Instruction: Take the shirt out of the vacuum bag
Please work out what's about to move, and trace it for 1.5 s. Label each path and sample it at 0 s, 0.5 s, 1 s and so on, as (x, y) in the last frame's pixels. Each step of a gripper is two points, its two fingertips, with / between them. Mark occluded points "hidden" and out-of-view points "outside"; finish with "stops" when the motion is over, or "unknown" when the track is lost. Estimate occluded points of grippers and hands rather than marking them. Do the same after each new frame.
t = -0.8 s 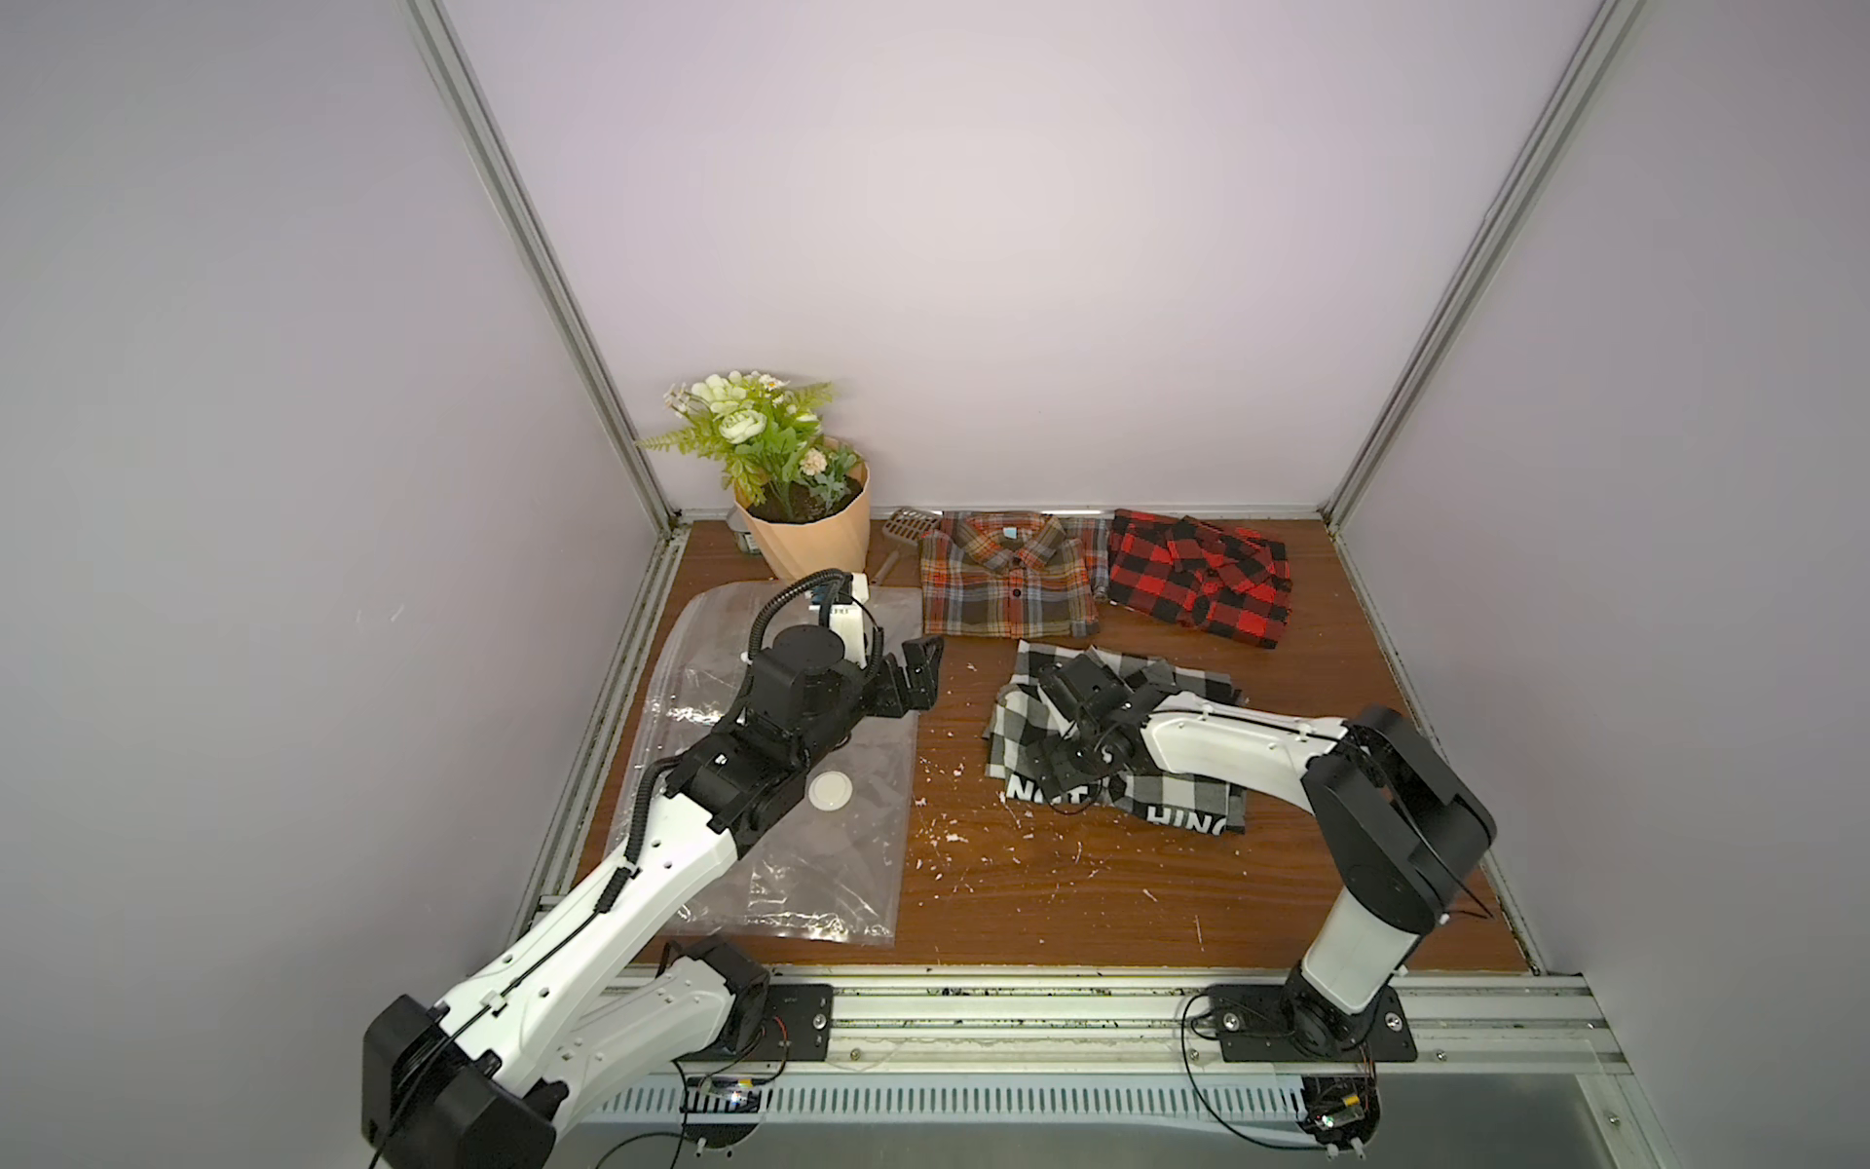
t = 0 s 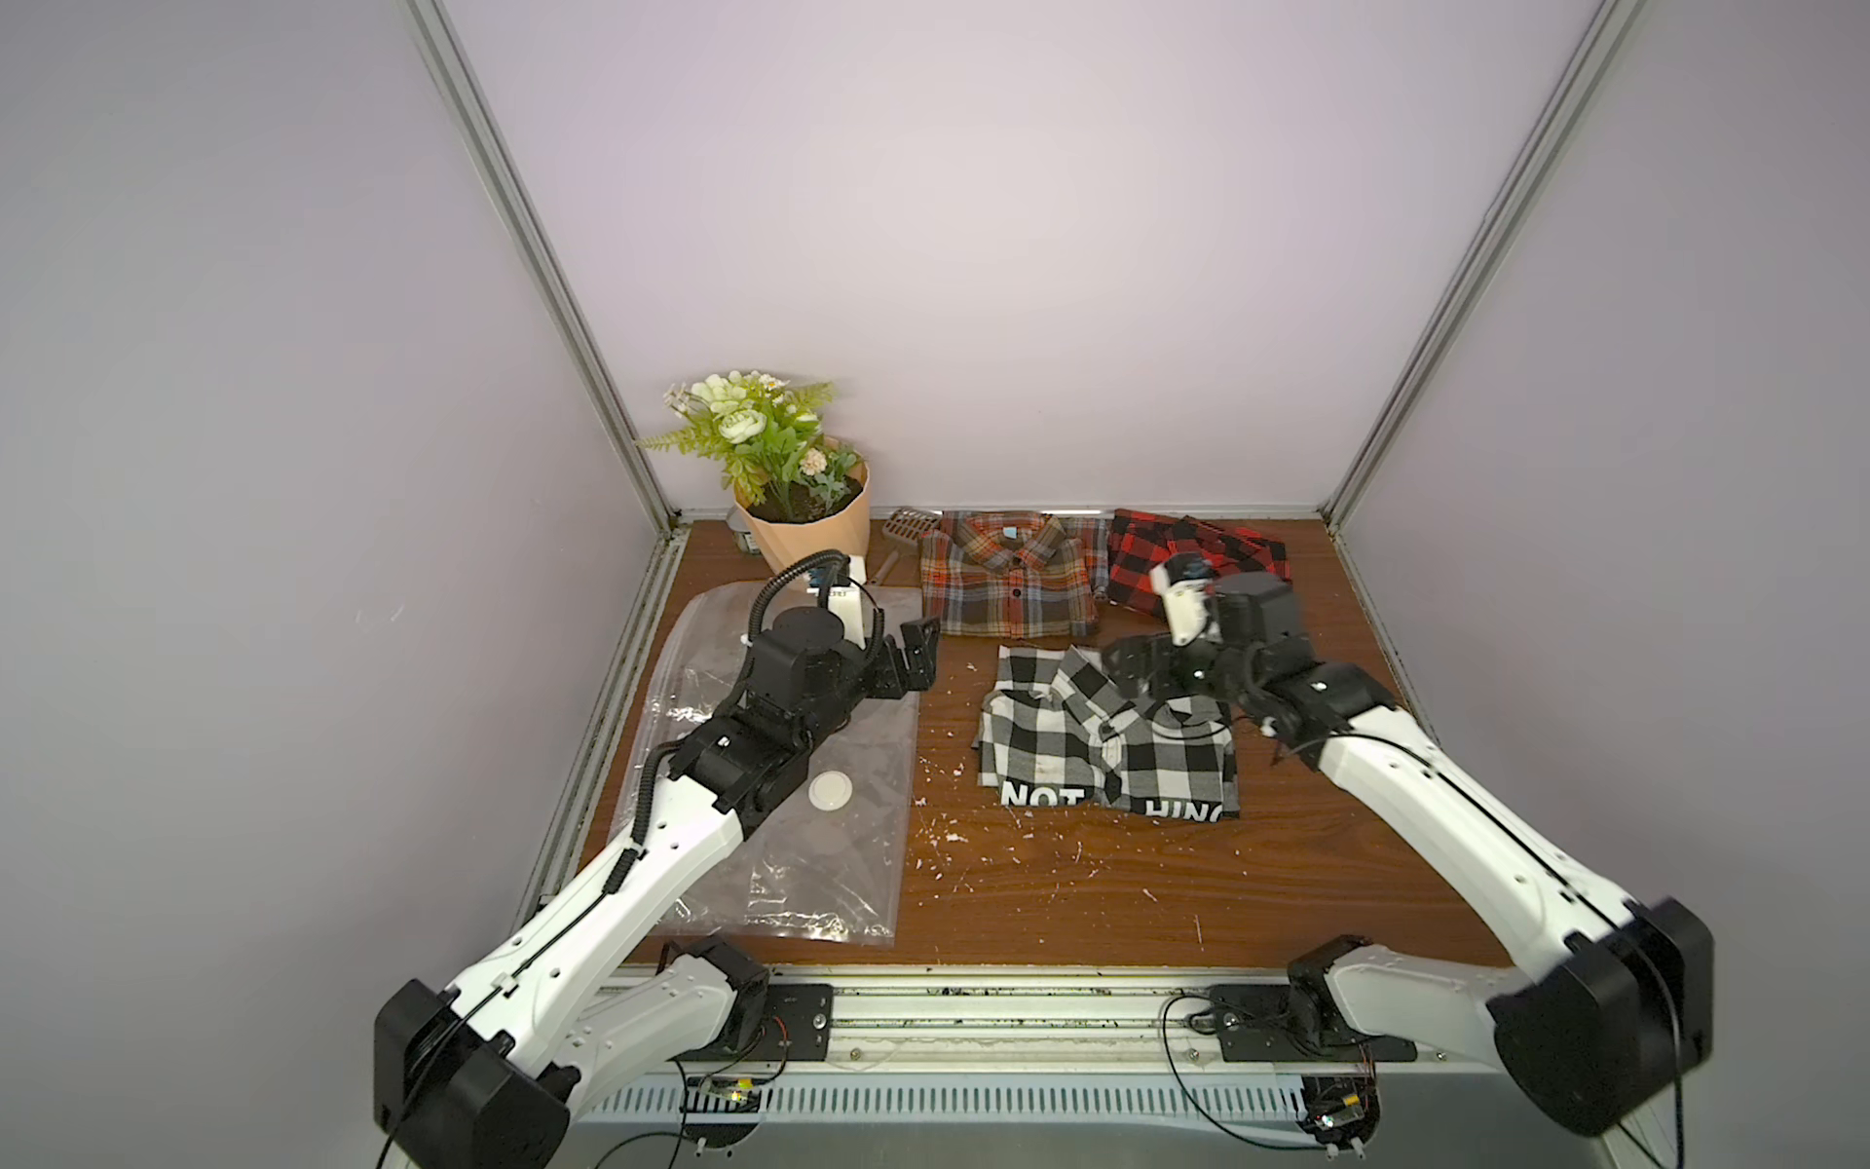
left gripper: (935, 622)/(903, 625) (838, 642)/(773, 643) (799, 684)/(718, 698) (797, 673)/(718, 684)
right gripper: (1119, 687)/(1107, 652) (1289, 727)/(1312, 687) (1259, 754)/(1279, 715) (1223, 729)/(1239, 688)

